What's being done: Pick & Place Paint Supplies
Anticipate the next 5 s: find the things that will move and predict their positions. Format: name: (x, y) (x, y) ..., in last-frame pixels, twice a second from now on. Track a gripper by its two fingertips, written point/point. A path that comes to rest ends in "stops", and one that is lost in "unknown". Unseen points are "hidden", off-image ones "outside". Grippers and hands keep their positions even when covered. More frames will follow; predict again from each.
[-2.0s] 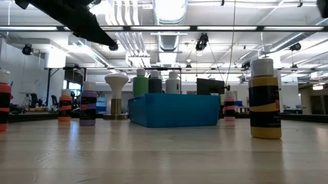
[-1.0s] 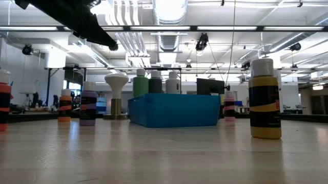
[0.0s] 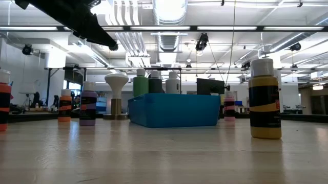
robot's left gripper: (114, 45)/(115, 43) (114, 45)/(115, 43) (114, 45)/(116, 43) (118, 39)/(120, 35) (118, 39)/(120, 35) (118, 39)/(120, 34) (118, 39)/(120, 34) (119, 42)/(121, 38) stops
robot's right gripper: outside outside outside (224, 25)/(226, 26) (239, 59)/(246, 59) (248, 79)/(257, 78) (252, 89)/(263, 88) (254, 94)/(266, 93) (252, 98)/(262, 98) (254, 100)/(264, 99) (256, 99)/(262, 98)

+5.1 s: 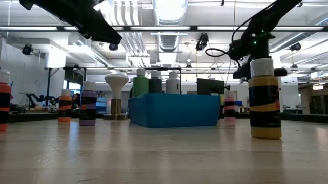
red paint bottle: hidden hidden hidden hidden (235, 63) (206, 55) (186, 76) (180, 93) (181, 100) (181, 104) (181, 106)
robot's right gripper: (257, 99)/(262, 98) (257, 98)/(262, 97) (256, 95)/(260, 95) (254, 80)/(258, 81) (238, 52)/(242, 54) (208, 39)/(211, 43) (186, 65)/(188, 67) (181, 81)/(184, 82) (181, 87)/(183, 88) (183, 92)/(185, 92) (181, 94)/(184, 94)

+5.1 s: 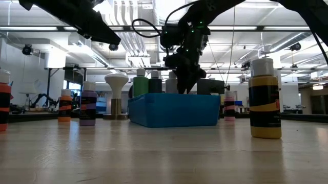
robot's right gripper: (181, 95)/(184, 95) (181, 96)/(184, 97) (183, 90)/(187, 91) (201, 60)/(206, 62) (209, 75)/(215, 76) (208, 86)/(216, 86) (208, 96)/(216, 96) (210, 99)/(216, 99) (211, 98)/(215, 98) (213, 100)/(217, 100) (215, 98)/(218, 98)

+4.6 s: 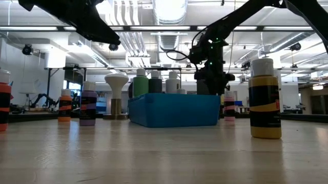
dark blue paint bottle: (215, 106) (217, 105) (217, 97) (214, 80) (216, 61) (213, 45) (199, 58) (192, 93) (190, 103) (189, 106) (189, 106)
robot's right gripper: (214, 100)/(217, 100) (215, 96)/(218, 96) (215, 89)/(218, 89) (215, 78)/(218, 78) (220, 51)/(222, 53) (224, 31)/(226, 35) (201, 43)/(203, 47) (193, 82)/(195, 83) (191, 94)/(193, 95) stops

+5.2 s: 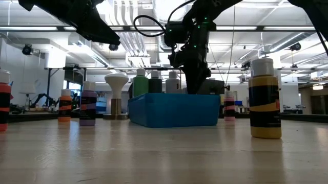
pink paint bottle: (229, 106) (229, 106) (229, 106) (229, 106) (229, 106) (229, 106) (229, 106) (232, 102) (227, 84) (223, 75) (223, 75)
robot's right gripper: (190, 93)/(193, 95) (201, 78)/(203, 80) (213, 74)/(219, 75) (225, 89)/(232, 89) (225, 95)/(231, 96) (225, 98)/(230, 98) (226, 99)/(229, 99) (230, 94)/(232, 95) (225, 74)/(227, 75) (222, 64)/(224, 66) (222, 64)/(224, 66)

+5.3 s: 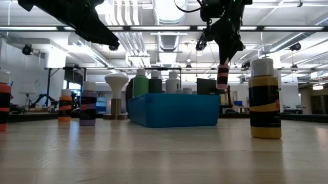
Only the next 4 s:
pink paint bottle: (223, 75) (223, 75) (223, 74) (219, 67) (199, 46) (180, 50) (168, 74) (167, 86) (167, 97)
robot's right gripper: (222, 64)/(223, 66) (222, 65)/(224, 66) (222, 64)/(224, 66) (222, 59)/(223, 61) (204, 30)/(205, 34) (184, 36)/(184, 40) (169, 65)/(169, 67) (166, 85)/(168, 86) (165, 86)/(168, 87)

